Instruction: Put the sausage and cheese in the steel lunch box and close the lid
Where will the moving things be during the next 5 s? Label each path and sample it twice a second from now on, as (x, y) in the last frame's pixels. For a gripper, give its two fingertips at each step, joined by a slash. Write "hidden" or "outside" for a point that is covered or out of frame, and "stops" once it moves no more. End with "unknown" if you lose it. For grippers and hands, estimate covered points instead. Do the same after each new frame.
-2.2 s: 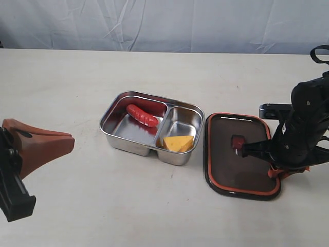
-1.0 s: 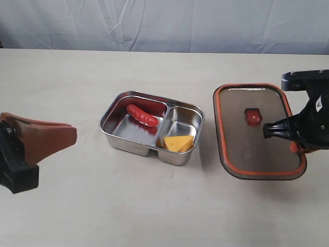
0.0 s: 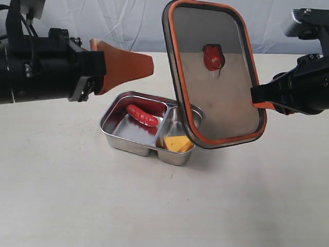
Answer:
transparent lid with orange seal: (214, 74) (206, 72) (205, 74) (204, 76) (193, 81) (190, 76) (188, 68) (173, 62) (155, 53) (140, 42) (141, 63)
robot's left gripper: (139, 71)/(154, 68) (145, 62)/(160, 59) (148, 63)/(163, 61) (157, 52)/(172, 49) (164, 64)/(176, 63) (167, 62)/(171, 61) (165, 59)/(170, 59) (157, 59)/(163, 59) (130, 45)/(136, 48) (127, 35)/(132, 43) (149, 59)/(151, 67)
robot's right gripper: (253, 100)/(260, 99) (245, 100)/(251, 99) (244, 102)/(250, 102) (244, 103)/(250, 102) (235, 108)/(241, 107) (235, 101)/(241, 100) (236, 95)/(242, 94) (228, 92)/(252, 87) (240, 85)/(261, 78) (258, 75)/(258, 75) (290, 74)/(291, 74)

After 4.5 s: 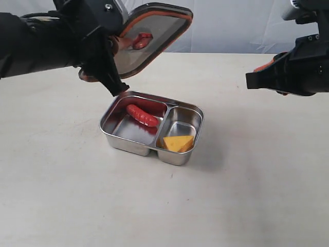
transparent lid with orange seal: (140, 42) (141, 63) (138, 85) (137, 100) (142, 104) (149, 111) (151, 116) (152, 118) (152, 120) (152, 122) (151, 126)
robot's left gripper: (127, 35)/(132, 43) (149, 59)/(151, 67) (149, 86)/(151, 94) (151, 104)/(151, 111) (153, 109)/(152, 115) (165, 118)/(164, 125) (161, 126)/(160, 132) (161, 123)/(158, 143) (149, 119)/(149, 140) (142, 108)/(142, 138) (131, 109)/(134, 139)
robot's right gripper: (258, 75)/(258, 75) (290, 74)/(291, 74) (320, 72)/(321, 71) (321, 73)/(321, 72) (321, 73)/(321, 72) (321, 73)/(321, 72) (319, 73)/(319, 73) stops

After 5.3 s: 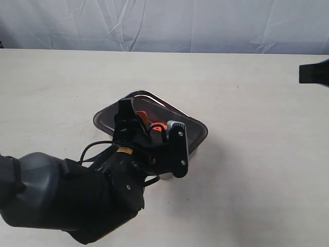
robot's left gripper: (142, 116)/(146, 149) (141, 117)/(146, 149) (140, 118)/(145, 150) (134, 116)/(139, 148) (132, 116)/(138, 147) (132, 116)/(137, 147) (132, 115)/(137, 147) (131, 115)/(137, 146) (131, 114)/(137, 146) stops
robot's right gripper: (318, 74)/(318, 74) (264, 124)/(264, 124) (186, 134)/(186, 134) (181, 134)/(181, 134) (196, 147)/(213, 152) (200, 142)/(212, 156) (193, 148)/(204, 162) (183, 140)/(195, 154) (180, 147)/(193, 160) (178, 139)/(190, 151) (174, 149)/(184, 159)

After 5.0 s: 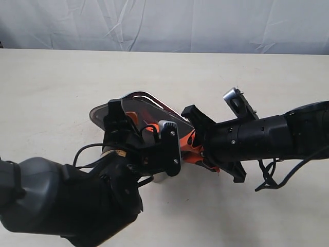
transparent lid with orange seal: (146, 129) (145, 128) (152, 127) (153, 124) (153, 121) (152, 122) (151, 125) stops
robot's left gripper: (129, 113)/(135, 145) (123, 112)/(130, 143) (88, 97)/(101, 128) (48, 51)/(82, 85) (18, 33)/(61, 68) (16, 34)/(60, 68) (12, 32)/(57, 66) (6, 29)/(53, 63) (33, 42)/(61, 62) (87, 76)/(87, 76) (94, 86)/(94, 86)
robot's right gripper: (174, 149)/(184, 159) (176, 148)/(186, 158) (181, 149)/(187, 155) (174, 148)/(188, 160) (180, 127)/(191, 138) (170, 150)/(185, 164) (164, 150)/(181, 163) (169, 166)/(188, 177) (198, 139)/(200, 140) (195, 103)/(195, 103) (211, 110)/(211, 110)

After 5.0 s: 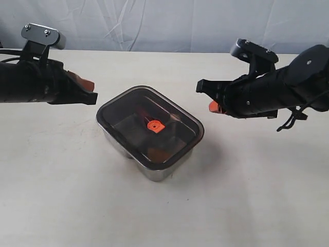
robot's left gripper: (94, 86)/(94, 86) (95, 83)/(95, 83) (95, 83)/(95, 83) (95, 83)/(95, 83) (105, 95)/(105, 95) (116, 94)/(116, 94) (114, 98)/(114, 98) (120, 112)/(120, 112) (123, 113)/(123, 113) (126, 104)/(126, 104) (132, 76)/(132, 76)
robot's right gripper: (211, 110)/(211, 110) (208, 129)/(208, 129) (201, 133)/(201, 133) (205, 131)/(205, 131) (211, 113)/(211, 113) (202, 111)/(202, 111) (187, 126)/(187, 126) (187, 127)/(187, 127) (185, 129)/(185, 129) (183, 125)/(183, 125) (183, 130)/(183, 130)

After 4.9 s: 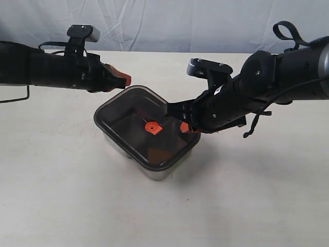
robot's left gripper: (132, 80)/(132, 80) (134, 87)/(134, 87) (146, 94)/(146, 94) (147, 98)/(147, 98) (148, 102)/(148, 102) (147, 101)/(147, 101) (130, 57)/(130, 57) (41, 41)/(42, 41) outside stops
robot's right gripper: (184, 128)/(184, 128) (178, 126)/(178, 126) (172, 130)/(172, 130) (163, 148)/(163, 148) (162, 149)/(162, 149) (162, 143)/(162, 143) (184, 81)/(184, 81) (265, 94)/(265, 94) (315, 71)/(315, 71) outside outside

